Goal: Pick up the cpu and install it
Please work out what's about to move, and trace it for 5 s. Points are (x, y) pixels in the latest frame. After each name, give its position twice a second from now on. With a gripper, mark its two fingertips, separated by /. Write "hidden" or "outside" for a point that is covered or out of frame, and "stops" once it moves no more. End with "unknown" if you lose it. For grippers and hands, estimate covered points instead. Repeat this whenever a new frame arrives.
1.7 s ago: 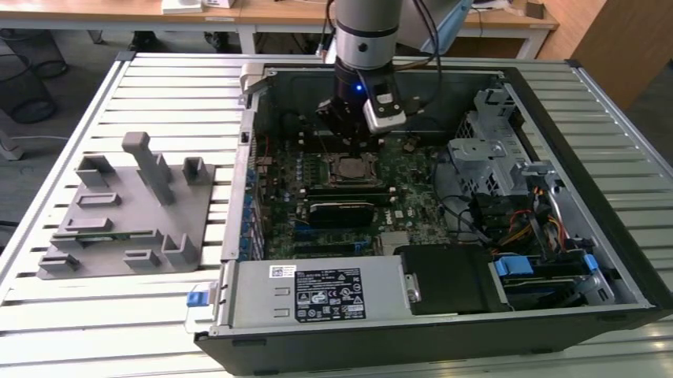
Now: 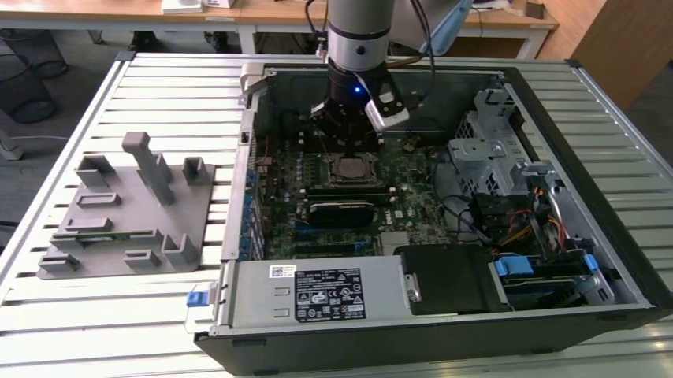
gripper: (349, 164)/(348, 164) (345, 163)/(345, 163) (342, 163)/(342, 163) (333, 163)/(332, 163) (323, 163)/(323, 163) (320, 161)/(320, 161) (315, 160)/(315, 160) (313, 159)/(312, 159) (311, 158)/(311, 158) (311, 154)/(311, 154) (311, 152)/(311, 152)

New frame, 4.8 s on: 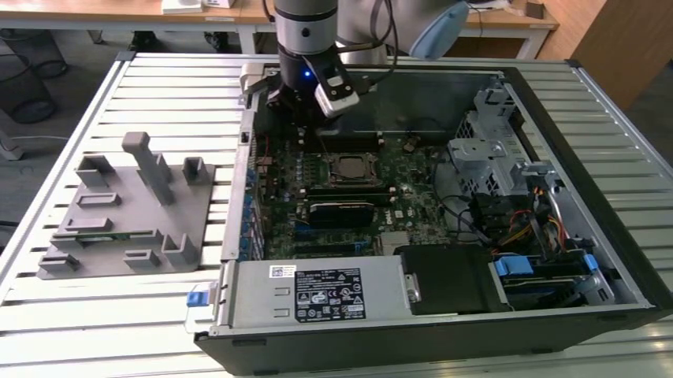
metal CPU socket lever: (320, 142) (321, 141) (322, 141) (324, 141) (331, 143) (337, 144) (342, 145) stops
gripper: (311, 153)/(311, 153) (311, 150)/(310, 150) (311, 150)/(311, 150) (315, 148)/(314, 148) (318, 146)/(317, 146) (326, 146)/(325, 146) (335, 146)/(334, 146) (336, 147)/(336, 147) (337, 148)/(337, 148) (340, 148)/(339, 148) (343, 148)/(343, 148)

